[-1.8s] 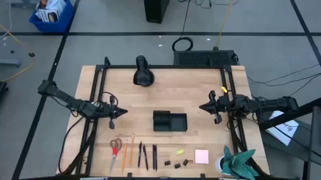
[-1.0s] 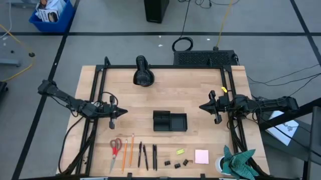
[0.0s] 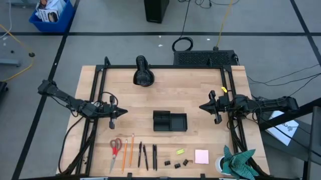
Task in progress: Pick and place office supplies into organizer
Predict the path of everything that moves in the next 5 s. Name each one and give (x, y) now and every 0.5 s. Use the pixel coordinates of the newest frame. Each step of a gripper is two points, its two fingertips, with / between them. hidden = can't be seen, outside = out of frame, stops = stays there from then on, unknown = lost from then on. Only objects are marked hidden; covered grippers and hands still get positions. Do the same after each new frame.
robot's left gripper: (128, 111)/(128, 112) (128, 111)/(128, 112) (128, 111)/(128, 112) (128, 111)/(128, 112) (128, 110)/(128, 111) (126, 108)/(126, 109) (128, 109)/(128, 110) (125, 121)/(126, 122) (134, 143)/(135, 143) (134, 141)/(134, 142) (131, 137)/(137, 139)
robot's right gripper: (199, 107)/(199, 107) (199, 107)/(199, 107) (199, 107)/(199, 107) (199, 107)/(199, 107) (199, 107)/(199, 107) (199, 107)/(199, 107) (199, 104)/(199, 104) (201, 100)/(201, 100) (201, 100)/(201, 100) (203, 98)/(203, 98) (203, 98)/(203, 98)

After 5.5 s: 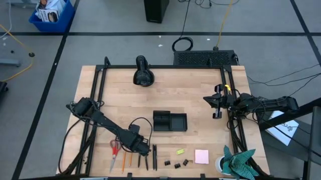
orange pencil: (131, 150) (131, 150) (130, 151) hidden hidden hidden (164, 113) (165, 112) (167, 111) (167, 113) (168, 113)
robot's left gripper: (130, 138)/(136, 140) (132, 139)/(136, 140) (136, 138)/(136, 139) (139, 131)/(140, 131) (142, 120)/(142, 120) (162, 114)/(162, 114) (178, 105)/(178, 105) (181, 107)/(181, 108) (172, 106)/(172, 106) (172, 109)/(172, 110) (172, 108)/(172, 109)

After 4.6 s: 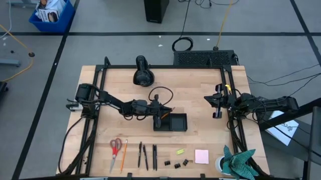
orange pencil: (124, 156) (124, 156) (124, 156) (124, 156) (124, 156) (124, 156) (124, 156) (124, 156) (125, 156) (129, 149) (142, 134)
robot's left gripper: (172, 109)/(172, 110) (172, 108)/(173, 109) (171, 104)/(172, 110) (148, 122)/(152, 129) (133, 148)/(138, 150) (128, 146)/(133, 149) (125, 147)/(130, 149) (124, 147)/(129, 149) (126, 147)/(130, 149) (132, 145)/(133, 145) (146, 125)/(146, 125)

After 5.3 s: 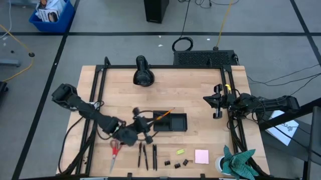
orange pencil: (153, 122) (161, 110) (166, 110) (167, 112) (167, 112) stops
robot's left gripper: (158, 118)/(159, 119) (169, 106)/(169, 106) (171, 107)/(171, 107) (171, 110)/(171, 110) (170, 109)/(171, 110) (170, 109)/(171, 112) (163, 108)/(165, 114) (124, 133)/(129, 136) (119, 141)/(124, 144) (116, 138)/(120, 142) (111, 146)/(117, 147)

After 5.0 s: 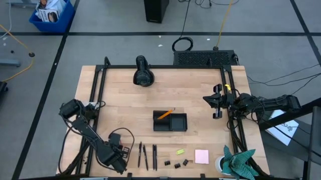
red-handled scissors: (115, 152) (115, 152) (115, 152) (115, 152) (114, 152) (114, 152) (115, 151) (116, 149) (122, 143) (137, 133) (154, 125)
robot's left gripper: (111, 146)/(117, 147) (116, 143)/(121, 144) (116, 144)/(118, 144) (115, 143)/(120, 144) (116, 143)/(120, 143) (116, 143)/(121, 144) (115, 143)/(119, 144) (118, 141)/(122, 142) (125, 138)/(126, 138) (140, 126)/(141, 126) (153, 119)/(153, 120)

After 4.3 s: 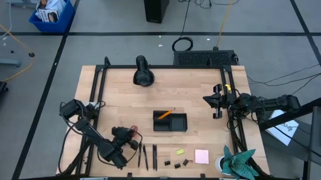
red-handled scissors: (130, 136) (147, 128) (165, 120) (172, 111) (171, 111) (172, 114) (171, 110) (171, 111) (169, 111) stops
robot's left gripper: (135, 130)/(135, 130) (144, 119)/(144, 119) (172, 120)/(172, 120) (180, 108)/(179, 109) (172, 107)/(172, 108) (175, 111)/(175, 112) (175, 105)/(175, 106) (174, 107)/(174, 108) (173, 107)/(173, 108) (172, 112)/(172, 112) (172, 111)/(172, 112)

